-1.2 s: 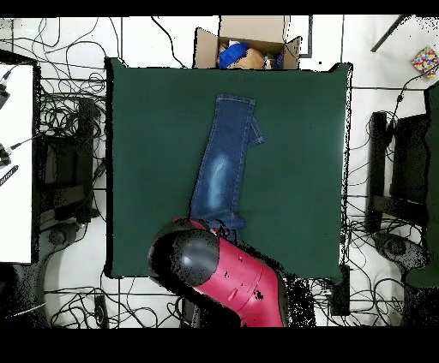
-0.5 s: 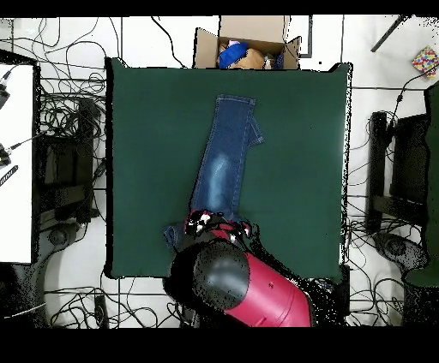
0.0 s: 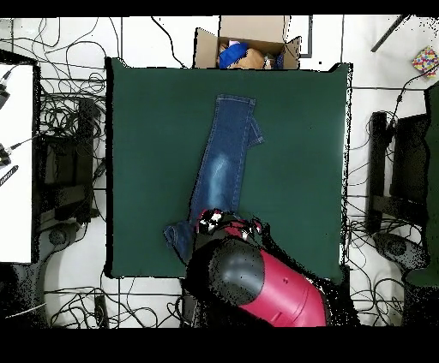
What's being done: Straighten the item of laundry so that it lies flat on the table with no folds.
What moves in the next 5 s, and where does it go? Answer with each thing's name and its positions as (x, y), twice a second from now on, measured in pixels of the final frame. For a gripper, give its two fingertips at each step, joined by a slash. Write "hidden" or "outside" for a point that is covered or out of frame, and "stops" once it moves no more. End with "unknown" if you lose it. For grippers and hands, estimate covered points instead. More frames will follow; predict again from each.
gripper: (225, 212)/(241, 216) (249, 199)/(263, 204) (243, 204)/(257, 208) (228, 212)/(242, 213) (220, 217)/(233, 218) (214, 224)/(227, 223) (213, 227)/(225, 226) (221, 227)/(233, 227) (229, 227)/(241, 227) (224, 231)/(236, 231) (221, 231)/(233, 231)

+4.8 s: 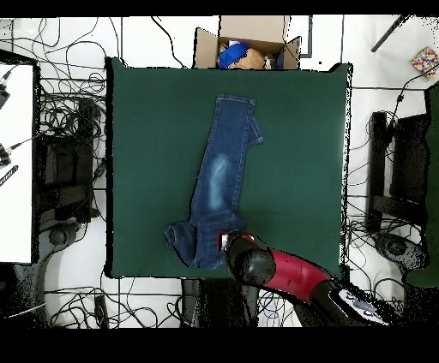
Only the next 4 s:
gripper: (222, 232)/(234, 231) (218, 231)/(229, 231) (219, 231)/(219, 231) (219, 228)/(219, 228) (225, 226)/(225, 226) (231, 222)/(231, 222) (225, 217)/(238, 216) (222, 218)/(236, 216) (214, 218)/(227, 216)

